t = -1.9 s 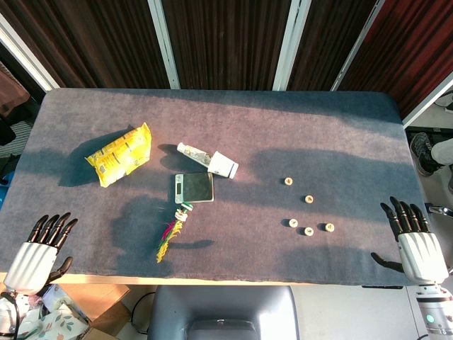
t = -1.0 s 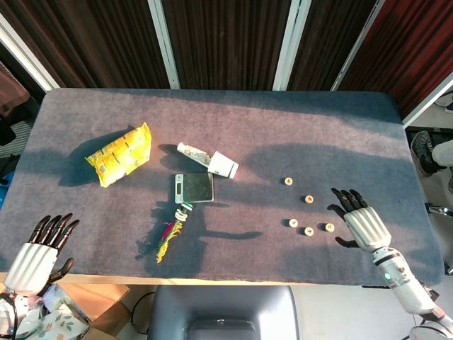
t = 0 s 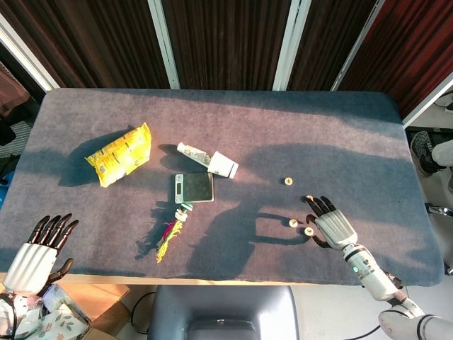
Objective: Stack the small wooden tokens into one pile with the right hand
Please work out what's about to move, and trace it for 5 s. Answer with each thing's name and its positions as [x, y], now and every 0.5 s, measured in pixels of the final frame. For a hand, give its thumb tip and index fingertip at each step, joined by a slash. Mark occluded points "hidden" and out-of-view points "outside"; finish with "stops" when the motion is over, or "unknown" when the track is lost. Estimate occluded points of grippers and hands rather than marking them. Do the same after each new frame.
round wooden token: [309, 231] [309, 231] [311, 229] [330, 227] [331, 227] [330, 227] hidden hidden hidden hidden hidden
round wooden token: [293, 223] [293, 223] [293, 223] [293, 223] [293, 223] [293, 223] [293, 223] [293, 223] [293, 223] [296, 224] [310, 226]
right robot hand: [314, 237]/[308, 222] [310, 236]/[306, 224] [312, 234]/[308, 223] [331, 233]/[327, 221] [332, 232]/[328, 222] [331, 232]/[324, 214] [313, 229]/[305, 212] [299, 227]/[292, 213] [297, 228]/[291, 216] [297, 229]/[292, 218] [312, 231]/[307, 220]

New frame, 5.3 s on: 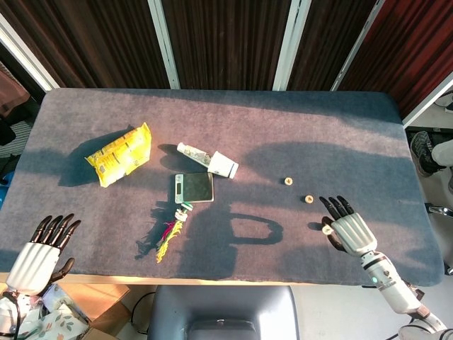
right robot hand: [328, 235]/[323, 224] [335, 232]/[331, 220] [335, 231]/[330, 219] [335, 232]/[328, 217] [331, 246]/[325, 234] [339, 248]/[334, 236] [341, 243]/[336, 231] [342, 240]/[336, 227] [339, 225]/[334, 210] [328, 204]/[324, 189] [317, 203]/[313, 190]

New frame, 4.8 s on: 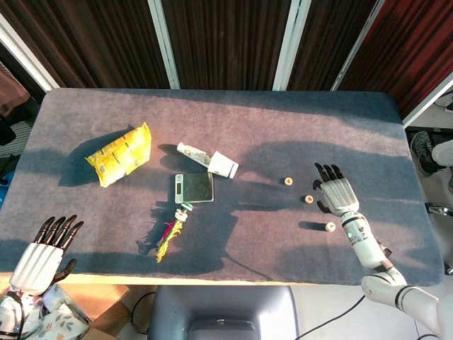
round wooden token: [309, 199] [309, 199] [309, 199] [306, 198] [322, 225] [340, 226] [336, 225] stops
right robot hand: [319, 202]/[314, 188] [314, 204]/[310, 191] [311, 205]/[308, 193] [308, 204]/[306, 193] [324, 232]/[319, 220] [341, 231]/[337, 220] [338, 230]/[333, 218] [335, 232]/[330, 219] [337, 231]/[329, 217] [337, 223]/[329, 204] [321, 195]/[315, 173]

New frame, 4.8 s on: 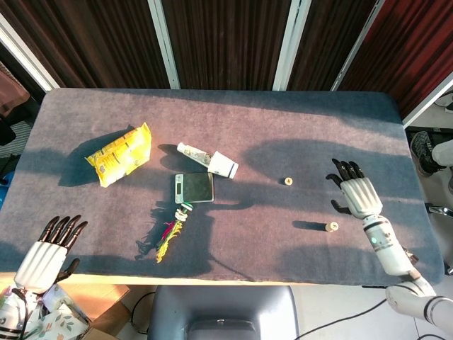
round wooden token: [288, 181] [288, 181] [288, 181] [288, 182] [286, 184] [290, 210] [322, 233] [345, 222] [340, 223] [336, 225] [335, 225]
right robot hand: [332, 201]/[326, 178] [304, 185]/[299, 165] [294, 185]/[290, 170] [290, 188]/[288, 175] [287, 190]/[284, 179] [293, 215]/[287, 205] [324, 239]/[318, 227] [347, 228]/[343, 216] [342, 229]/[338, 217] [338, 230]/[333, 219] [339, 230]/[330, 211]

